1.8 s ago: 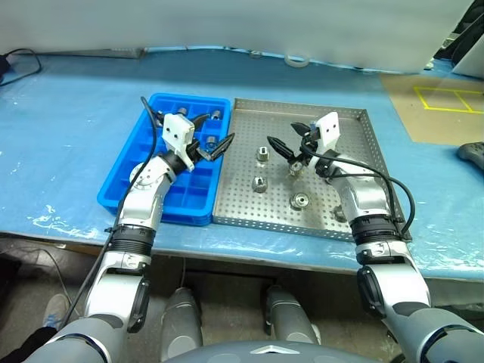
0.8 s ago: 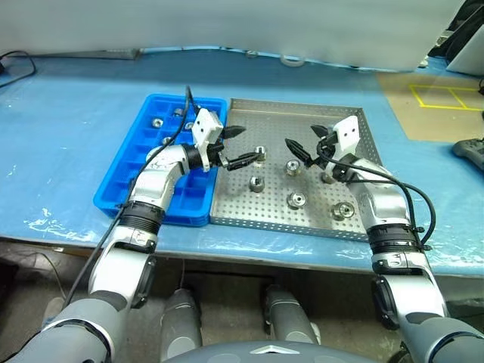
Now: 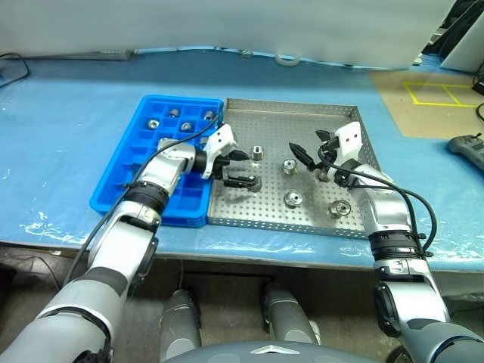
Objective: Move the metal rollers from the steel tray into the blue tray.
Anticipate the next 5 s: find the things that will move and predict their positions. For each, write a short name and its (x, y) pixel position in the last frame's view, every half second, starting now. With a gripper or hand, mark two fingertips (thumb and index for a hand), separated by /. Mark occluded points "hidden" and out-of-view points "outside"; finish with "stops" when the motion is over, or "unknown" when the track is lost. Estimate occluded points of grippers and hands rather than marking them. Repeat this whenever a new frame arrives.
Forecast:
metal roller: (254, 184) (252, 184) (253, 166) (186, 124) (129, 125) (147, 154) (132, 158) (118, 165) (104, 172) hidden (147, 152)
metal roller: (257, 153) (254, 152) (252, 152) (255, 152) (266, 154) (267, 154) (257, 153) (239, 127) (220, 102) (160, 121) (122, 164)
metal roller: (290, 166) (286, 165) (283, 165) (288, 166) hidden (300, 169) (290, 166) (278, 164) (266, 162) (274, 163) hidden
metal roller: (293, 199) (291, 198) (289, 197) (292, 198) (303, 202) (303, 202) (294, 199) (284, 196) (273, 194) (280, 196) (297, 200)
metal roller: (324, 175) (320, 174) (318, 173) hidden hidden hidden (325, 175) (313, 171) (301, 166) hidden hidden
metal roller: (340, 208) (337, 206) (335, 205) (337, 208) hidden hidden (341, 209) (330, 203) (318, 197) hidden hidden
left gripper: (250, 157)/(258, 181) (256, 171)/(259, 191) (258, 156)/(261, 168) (180, 113)/(189, 117) (116, 114)/(127, 114) (148, 106)/(169, 110) (242, 125)/(256, 134) (231, 107)/(245, 114) (220, 90)/(233, 95) (159, 111)/(176, 115) (117, 151)/(138, 155)
right gripper: (315, 132)/(289, 143) (318, 136)/(291, 147) (318, 133)/(291, 143) (302, 128)/(276, 139) (284, 130)/(260, 142) (291, 129)/(267, 142) (324, 133)/(295, 143) (321, 133)/(292, 143) (318, 133)/(290, 143) (294, 129)/(268, 141) (275, 130)/(252, 143)

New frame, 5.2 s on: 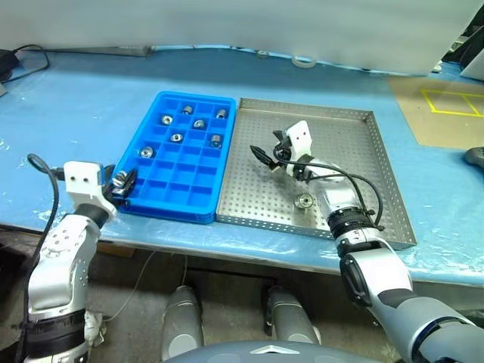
metal roller: (147, 152) hidden (101, 173) (82, 185) (84, 185) (87, 184) hidden hidden hidden (136, 159) (148, 153)
metal roller: (120, 179) hidden (90, 217) (73, 231) (75, 232) (78, 230) hidden hidden (123, 197) (121, 197) (132, 190)
metal roller: hidden (301, 169) (263, 160) (249, 160) (235, 133) (199, 102) (141, 140) (153, 169) (153, 179) (152, 179) (163, 173)
metal roller: (304, 201) (304, 202) (270, 192) (257, 188) (259, 190) (268, 192) (294, 197) (296, 197) (297, 199) (266, 165) (191, 136)
metal roller: hidden (337, 179) (298, 163) (282, 158) (284, 159) (287, 160) hidden hidden hidden hidden (341, 179)
metal roller: hidden (348, 215) (315, 196) (299, 188) (302, 188) (311, 193) (337, 206) (340, 207) (343, 208) (341, 209) (352, 216)
left gripper: (115, 165)/(135, 170) (214, 100)/(234, 113) (275, 147)/(289, 166) (251, 153)/(268, 157) (236, 126)/(252, 129) (199, 95)/(213, 99) (136, 133)/(157, 138) (148, 155)/(171, 160) (170, 136)/(191, 152) (122, 121)/(150, 130) (77, 132)/(112, 132)
right gripper: (273, 132)/(250, 145) (316, 121)/(289, 132) (384, 135)/(349, 141) (377, 126)/(341, 133) (357, 122)/(325, 129) (325, 114)/(296, 123) (296, 119)/(270, 129) (296, 120)/(270, 132) (303, 157)/(287, 177) (268, 147)/(255, 163) (194, 129)/(179, 142)

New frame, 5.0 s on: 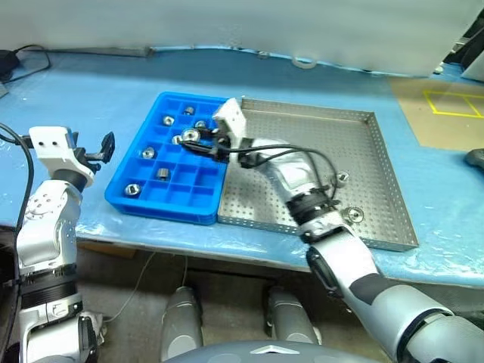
metal roller: (148, 153) (154, 150) (157, 150) (133, 158) (124, 161) hidden (154, 148) hidden hidden hidden hidden
metal roller: (132, 190) (136, 187) hidden (113, 199) hidden hidden (137, 182) (130, 188) hidden hidden hidden
metal roller: (163, 173) (167, 172) (170, 171) hidden hidden (149, 176) (167, 168) (159, 173) hidden (141, 180) hidden
metal roller: (191, 136) (197, 144) (198, 154) hidden (168, 160) (176, 157) (194, 152) (186, 155) hidden (169, 160) (172, 159)
metal roller: (341, 179) (345, 182) (349, 182) (325, 174) (290, 156) (216, 157) (162, 189) (150, 194) hidden (133, 202) hidden
metal roller: (352, 216) (356, 219) hidden (335, 205) (324, 201) hidden (349, 213) (340, 213) (307, 191) (258, 167) (231, 174)
left gripper: (77, 132)/(112, 132) (97, 154)/(129, 156) (156, 135)/(184, 146) (197, 140)/(218, 155) (174, 128)/(200, 140) (122, 118)/(151, 120) (88, 128)/(122, 127) (142, 116)/(170, 119) (156, 117)/(183, 125) (156, 115)/(183, 125) (169, 132)/(193, 145)
right gripper: (194, 129)/(179, 142) (201, 137)/(189, 149) (262, 126)/(244, 135) (313, 149)/(293, 156) (290, 146)/(273, 152) (217, 143)/(204, 158) (172, 166)/(160, 194) (278, 138)/(262, 152) (275, 154)/(263, 166) (248, 160)/(241, 172) (259, 159)/(249, 173)

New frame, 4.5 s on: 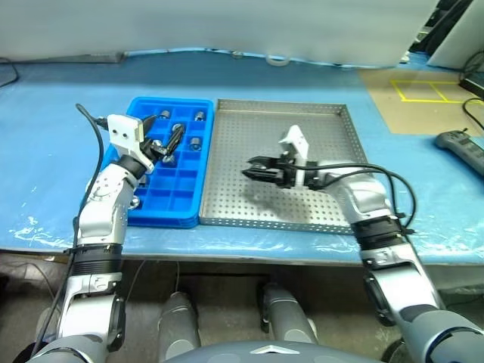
metal roller: (141, 180) hidden hidden hidden hidden hidden hidden (206, 103) hidden (252, 175) (238, 168)
metal roller: (258, 167) (231, 174) (205, 181) (182, 186) hidden hidden hidden hidden hidden hidden hidden
left gripper: (156, 115)/(183, 125) (169, 132)/(193, 145) (183, 148)/(203, 165) (194, 164)/(212, 180) (184, 139)/(203, 147) (198, 147)/(207, 155) (208, 118)/(226, 120) (226, 116)/(243, 116) (228, 117)/(246, 119) (208, 103)/(219, 98) (196, 93)/(210, 88)
right gripper: (248, 160)/(241, 172) (259, 159)/(249, 173) (271, 158)/(257, 174) (284, 157)/(267, 174) (275, 157)/(259, 174) (274, 163)/(257, 180) (244, 147)/(228, 159) (227, 142)/(216, 147) (229, 141)/(217, 147) (223, 119)/(213, 121) (228, 108)/(218, 112)
human hand: outside outside outside outside outside (139, 181)/(150, 175) (135, 175)/(149, 163) (201, 101)/(210, 98) (244, 171)/(257, 162) (246, 177)/(256, 170) (205, 99)/(221, 98)

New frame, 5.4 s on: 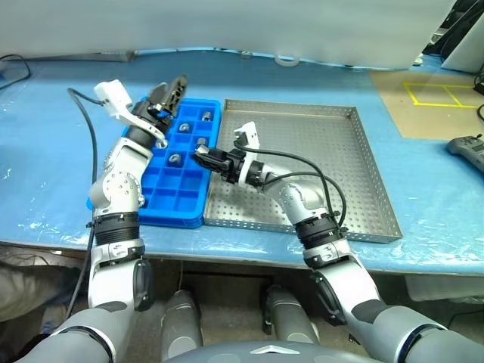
metal roller: hidden hidden hidden hidden (137, 156) (145, 152) (141, 154) (141, 155) (129, 160) (121, 163) (122, 163)
metal roller: hidden hidden hidden hidden (123, 197) (131, 191) (128, 193) (127, 194) (116, 201) (110, 204) (110, 204)
metal roller: (202, 151) (196, 181) (195, 182) (195, 183) (196, 183) hidden hidden hidden (187, 186) stops
metal roller: (175, 159) (178, 158) (177, 158) (177, 158) (178, 157) (186, 155) (183, 157) (184, 157) hidden hidden hidden
metal roller: (138, 200) (141, 199) (140, 199) (139, 199) (141, 198) (149, 194) (146, 196) (147, 194) hidden hidden hidden
metal roller: hidden hidden hidden hidden (187, 156) (177, 186) (169, 189) (168, 198) (163, 201) hidden hidden
left gripper: (166, 82)/(184, 75) (137, 97)/(163, 91) (121, 94)/(149, 87) (105, 90)/(134, 83) (90, 95)/(121, 88) (84, 96)/(118, 90) (92, 98)/(126, 93) (105, 101)/(138, 99) (178, 107)/(205, 117) (214, 119)/(237, 136) (211, 119)/(234, 137)
right gripper: (204, 147)/(191, 156) (196, 164)/(187, 179) (201, 150)/(189, 165) (206, 137)/(192, 151) (191, 148)/(176, 164) (178, 176)/(168, 197) (171, 175)/(161, 197) (187, 163)/(175, 189) (261, 142)/(242, 154) (297, 135)/(274, 142) (289, 138)/(266, 148)

